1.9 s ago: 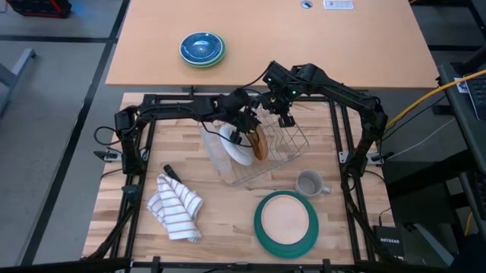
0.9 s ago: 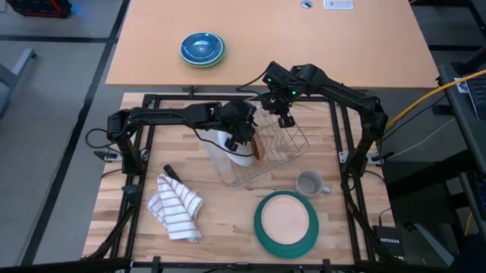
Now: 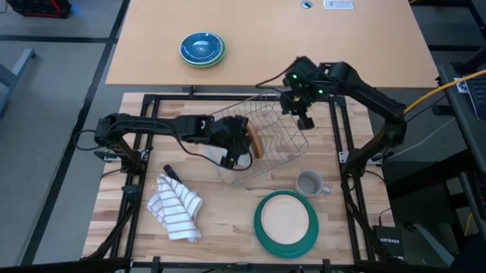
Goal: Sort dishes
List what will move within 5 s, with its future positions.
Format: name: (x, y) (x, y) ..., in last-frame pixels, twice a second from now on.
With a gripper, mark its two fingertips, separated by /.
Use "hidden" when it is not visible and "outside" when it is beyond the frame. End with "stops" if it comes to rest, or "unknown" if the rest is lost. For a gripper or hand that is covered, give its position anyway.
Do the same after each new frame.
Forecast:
white plate: (236, 147) (236, 147) (236, 147) (236, 147) (238, 144) (242, 141) (245, 140) stops
robot's left gripper: (253, 140)/(250, 150) (244, 156)/(241, 166) (241, 157)/(237, 167) (230, 146)/(229, 156) (229, 143)/(227, 153) (241, 133)/(240, 142) (251, 125)/(250, 135) (245, 134)/(243, 144) (242, 152)/(241, 162) (247, 180)/(244, 190) (262, 211)/(258, 221)
robot's right gripper: (282, 115)/(282, 114) (280, 132)/(280, 131) (275, 129)/(275, 129) (264, 131)/(264, 131) (265, 132)/(265, 132) (265, 132)/(265, 132) (268, 129)/(268, 129) (281, 128)/(281, 127) (287, 166)/(287, 166) (300, 197)/(300, 197) (297, 224)/(297, 223)

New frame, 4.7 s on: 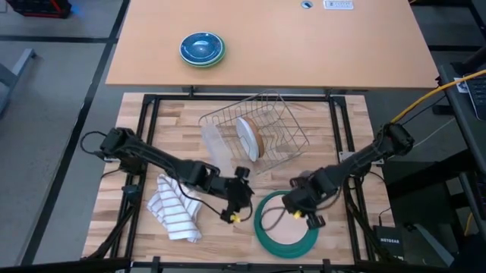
pale pink plate: (285, 219) (285, 219) (285, 219) (279, 222) (272, 224) (269, 226) stops
large teal plate: (286, 224) (286, 224) (286, 224) (282, 225) (279, 226) stops
robot's left gripper: (254, 193)/(251, 203) (264, 218)/(259, 228) (267, 222)/(261, 231) (257, 222)/(251, 231) (257, 229)/(251, 237) (262, 224)/(257, 232) (259, 223)/(253, 231) stops
robot's right gripper: (300, 211)/(300, 210) (292, 231)/(292, 230) (282, 232)/(282, 231) (282, 231)/(282, 231) (282, 231)/(282, 231) (279, 222)/(279, 221) (289, 212)/(289, 212) (289, 214)/(289, 214) (291, 215)/(291, 214) (292, 218)/(292, 216) (290, 221)/(293, 213)

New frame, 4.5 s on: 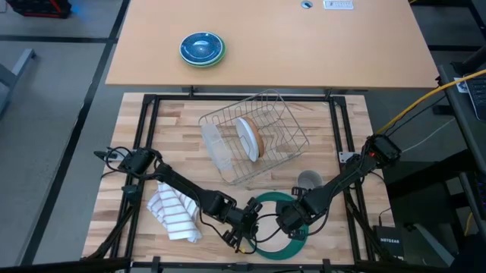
robot's right gripper: (292, 218)/(292, 216) (290, 221)/(293, 213) (285, 224)/(289, 217) (289, 227)/(294, 221) (292, 236)/(297, 229) (294, 237)/(299, 231) (295, 240)/(300, 234) (295, 243)/(300, 237) (293, 242)/(300, 237) stops

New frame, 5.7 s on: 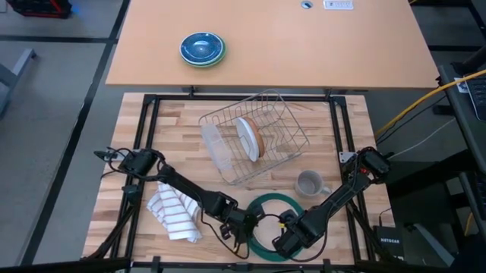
pale pink plate: (276, 224) (275, 221) (276, 221) (285, 207) (298, 160) (288, 113) (280, 114) (274, 117) stops
robot's left gripper: (257, 225)/(249, 229) (255, 227)/(253, 228) (253, 230)/(253, 230) (267, 236)/(267, 236) (295, 180)/(295, 180) (293, 127)/(293, 127) (289, 123)/(289, 123) (286, 124)/(286, 124) (288, 129)/(288, 129) stops
robot's right gripper: (289, 244)/(297, 239) (283, 240)/(290, 235) (280, 217)/(286, 209) (276, 195)/(279, 184) (325, 113)/(332, 100) (333, 87)/(340, 77) (339, 102)/(342, 94) (326, 112)/(328, 105) (323, 117)/(326, 109) (327, 111)/(330, 104) (336, 100)/(341, 92)

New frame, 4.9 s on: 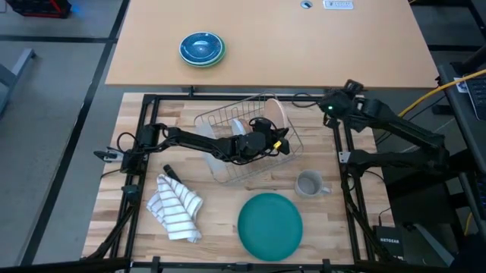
pale pink plate: (276, 120) (274, 122) (274, 123) (277, 121) (273, 118) (268, 124) (269, 125) (269, 127) (269, 129) (267, 131) (266, 135)
robot's left gripper: (288, 128)/(288, 128) (287, 130)/(287, 130) (287, 133)/(287, 133) (289, 129)/(289, 129) (287, 129)/(287, 129) (282, 133)/(282, 133) (283, 133)/(283, 133) (283, 133)/(283, 133) (282, 135)/(282, 135) (281, 136)/(281, 136) (279, 133)/(282, 134)
robot's right gripper: (334, 101)/(338, 94) (325, 110)/(328, 101) (310, 113)/(312, 105) (322, 103)/(326, 95) (327, 105)/(331, 97) (326, 106)/(330, 98) (325, 106)/(329, 98) (323, 109)/(326, 101) (323, 109)/(327, 101) (323, 109)/(327, 101) (319, 116)/(321, 108)

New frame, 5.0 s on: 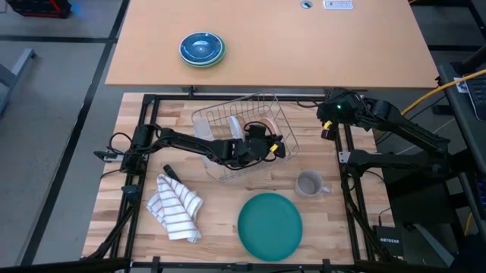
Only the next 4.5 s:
robot's right gripper: (319, 116)/(321, 108) (318, 116)/(320, 108) (309, 134)/(309, 125) (293, 140)/(292, 131) (284, 137)/(285, 130) stops

